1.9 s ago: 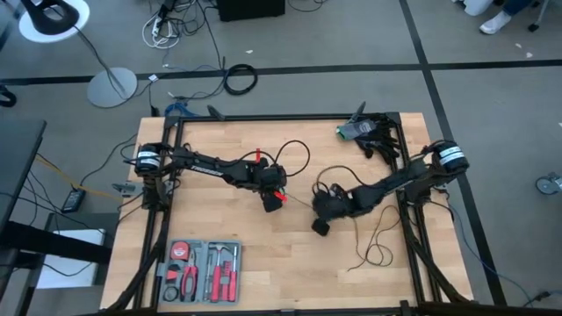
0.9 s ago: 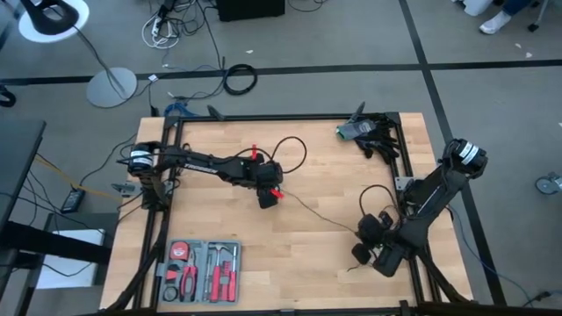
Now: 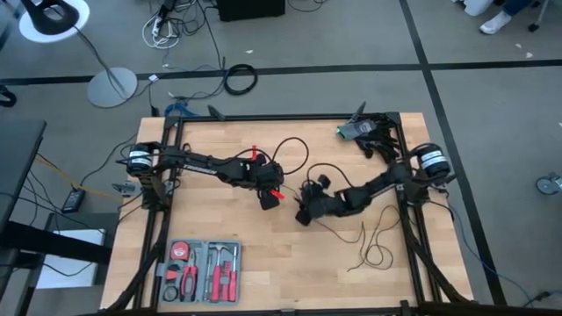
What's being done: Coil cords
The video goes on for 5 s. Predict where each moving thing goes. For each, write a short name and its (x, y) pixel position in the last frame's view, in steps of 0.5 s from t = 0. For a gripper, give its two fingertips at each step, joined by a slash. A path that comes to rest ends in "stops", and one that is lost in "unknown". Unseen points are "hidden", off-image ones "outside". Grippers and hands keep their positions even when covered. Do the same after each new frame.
black wire spool: (271, 190) (270, 190) (283, 203) (297, 217) (304, 225) (301, 225) (299, 225) (291, 217) (280, 205) (270, 195) (271, 195)
robot's left gripper: (272, 176)/(275, 187) (270, 178)/(274, 189) (269, 178)/(273, 189) (268, 177)/(271, 189) (283, 194)/(286, 206) (296, 203)/(298, 216) (296, 208)/(298, 221) (287, 197)/(290, 209) (276, 185)/(279, 197) (267, 179)/(271, 191) (270, 181)/(273, 193)
robot's right gripper: (295, 199)/(300, 190) (294, 193)/(297, 189) (317, 214)/(317, 213) (341, 232)/(341, 232) (325, 230)/(326, 229) (310, 223)/(311, 221) (310, 223)/(311, 221) (311, 225)/(312, 223) (300, 216)/(301, 215) (289, 200)/(293, 192) (283, 200)/(286, 192)

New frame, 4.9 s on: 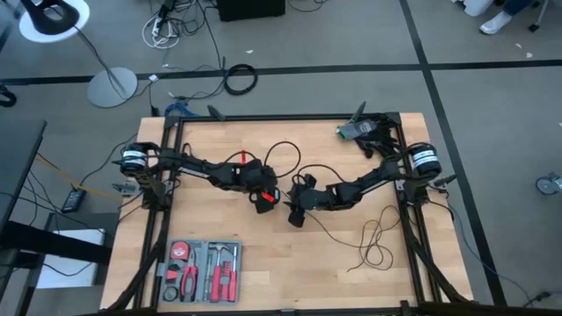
robot's right gripper: (284, 202)/(288, 194) (285, 195)/(286, 194) (312, 221)/(312, 221) (337, 237)/(337, 237) (313, 213)/(315, 211) (294, 188)/(299, 181) (292, 187)/(295, 183) (307, 199)/(307, 199) (334, 228)/(334, 228) (370, 236)/(370, 236) (327, 215)/(333, 209)

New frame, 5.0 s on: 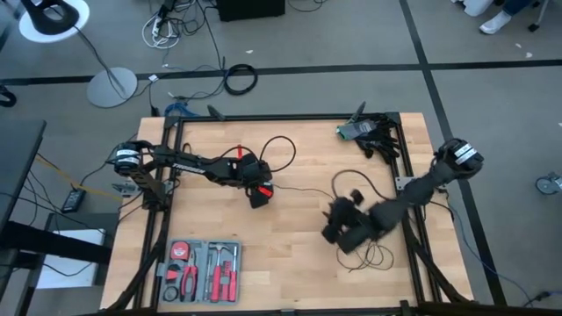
black wire spool: (264, 190) (265, 190) (267, 192) (278, 203) (286, 220) (282, 228) (280, 228) (284, 194) (291, 176) (293, 170) (293, 170)
robot's right gripper: (325, 213)/(330, 206) (286, 196)/(288, 187) (289, 191)/(290, 190) (327, 217)/(327, 216) (343, 231)/(343, 231) (306, 227)/(309, 222) (285, 234)/(285, 234) (287, 201)/(287, 201) (289, 198)/(289, 198) (291, 173)/(291, 173) (292, 175)/(292, 175)

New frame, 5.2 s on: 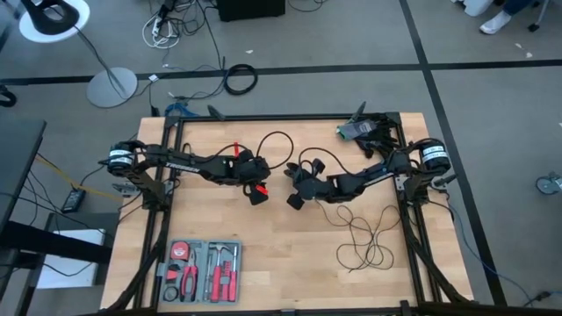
black wire spool: (293, 170) (293, 170) (292, 177) (287, 185) (287, 187) (285, 187) (285, 187) (285, 187) (279, 180) (278, 182) (278, 188)
robot's left gripper: (261, 171)/(266, 182) (262, 171)/(266, 183) (264, 173)/(268, 184) (270, 177)/(274, 189) (274, 180)/(276, 192) (280, 183)/(281, 194) (284, 185)/(286, 195) (284, 185)/(286, 192) (282, 182)/(282, 182) (277, 189)/(277, 189) (277, 195)/(278, 199)
robot's right gripper: (291, 176)/(291, 176) (293, 166)/(293, 166) (290, 177)/(290, 177) (286, 186)/(286, 186) (295, 188)/(295, 188) (316, 203)/(316, 203) stops

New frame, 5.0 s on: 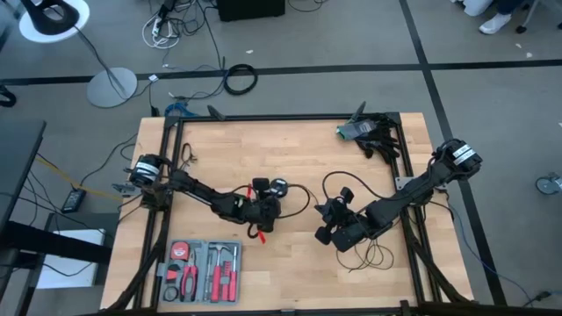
robot's left gripper: (277, 195)/(278, 199) (283, 193)/(284, 199) (284, 179)/(285, 186) (280, 168)/(281, 174) (275, 171)/(277, 181) (278, 171)/(280, 183) (278, 174)/(280, 186) (278, 174)/(280, 186) (278, 174)/(279, 186) (276, 172)/(278, 184) (274, 171)/(276, 183)
robot's right gripper: (316, 207)/(316, 207) (316, 207)/(316, 207) (315, 202)/(315, 202) (311, 185)/(311, 185) (310, 178)/(312, 176) (304, 187)/(307, 182) (303, 186)/(306, 181) (292, 187)/(294, 181) (297, 187)/(297, 187) (326, 203)/(326, 202) (345, 208)/(346, 207)

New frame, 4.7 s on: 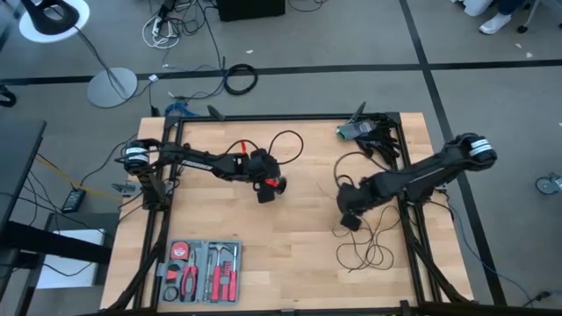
robot's left gripper: (274, 171)/(276, 183) (277, 169)/(279, 181) (279, 171)/(281, 183) (283, 170)/(285, 182) (285, 171)/(287, 183) (285, 179)/(286, 190) (282, 176)/(284, 187) (278, 173)/(280, 185) stops
robot's right gripper: (348, 208)/(348, 208) (326, 197)/(327, 195) (300, 178)/(301, 174) (296, 176)/(299, 167) (298, 176)/(298, 176) (296, 177)/(296, 177) (300, 182)/(300, 182) (336, 201)/(336, 201) (352, 208)/(352, 208) (301, 189)/(302, 185) (295, 186)/(296, 182)

